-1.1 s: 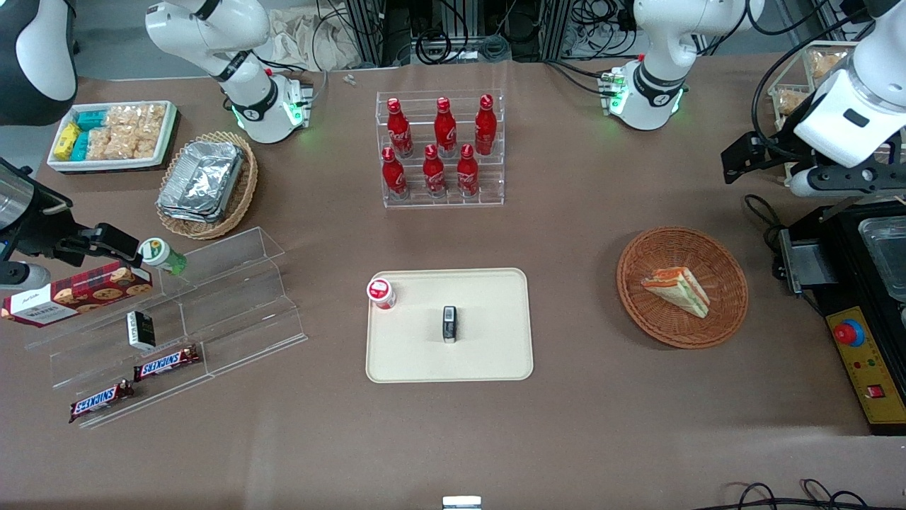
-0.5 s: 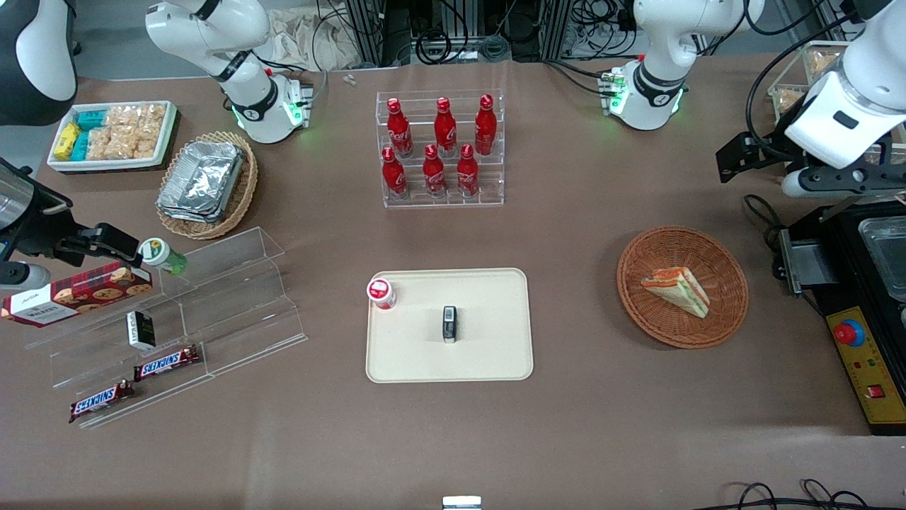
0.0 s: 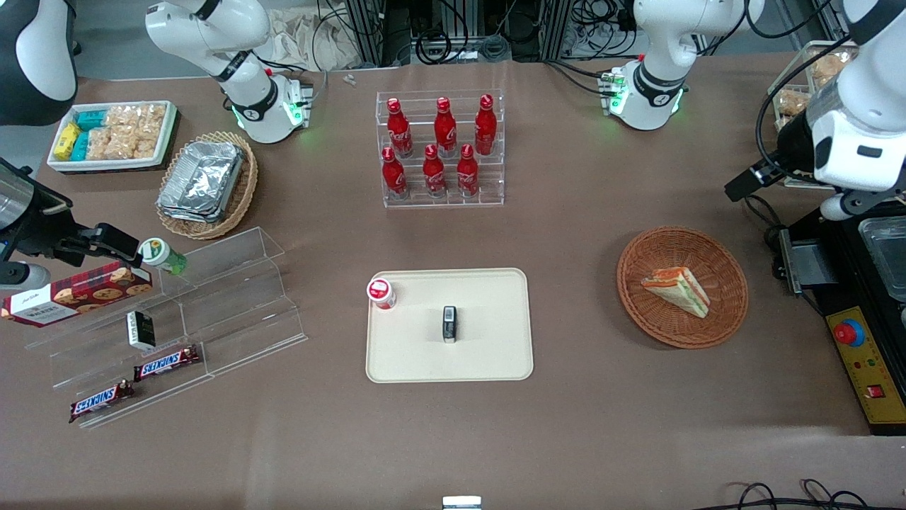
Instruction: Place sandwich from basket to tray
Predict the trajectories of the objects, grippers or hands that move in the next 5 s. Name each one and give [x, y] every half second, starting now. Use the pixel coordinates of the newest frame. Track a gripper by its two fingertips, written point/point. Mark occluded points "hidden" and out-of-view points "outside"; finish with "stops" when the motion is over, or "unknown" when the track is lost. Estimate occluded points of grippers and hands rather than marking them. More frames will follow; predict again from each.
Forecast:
wrapped triangular sandwich: [678, 290] [678, 290] [678, 290] [678, 290] [678, 290] [678, 290] [678, 290] [678, 290] [681, 287] [692, 278] [683, 258]
gripper: [733, 201]/[778, 171] [749, 253]/[771, 213] [707, 275]/[724, 239] [687, 286]/[703, 253] [687, 287]/[703, 254] [709, 274]/[727, 237] [688, 290]/[705, 256] [674, 292]/[691, 259] [672, 294]/[687, 265] [686, 282]/[693, 271] [686, 247]/[693, 242]

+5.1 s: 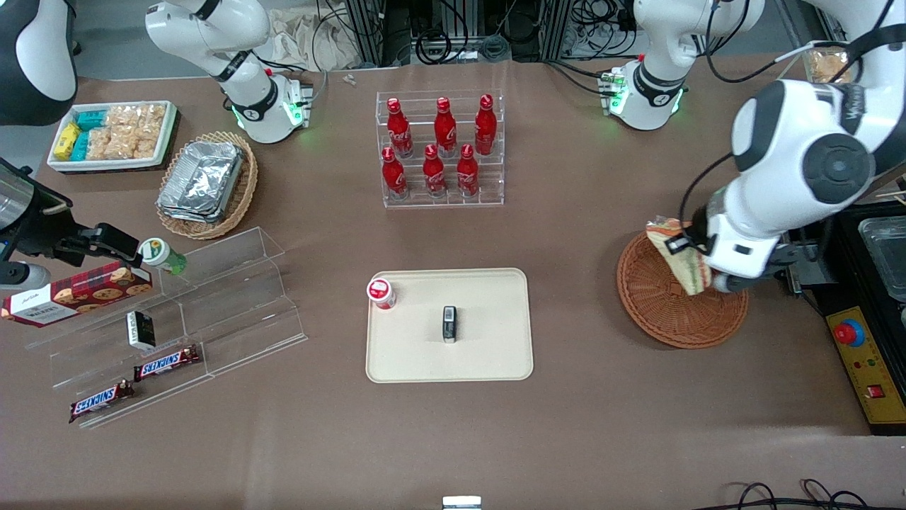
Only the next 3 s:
wrapped triangular sandwich: [681, 255] [603, 272] [525, 289] [513, 308] [509, 316] stops
gripper: [675, 246]/[683, 242] [579, 246]/[587, 246] [521, 271]/[529, 272] [513, 297]/[520, 298] [503, 304]/[514, 305] [492, 308]/[529, 314] [511, 293]/[557, 295]

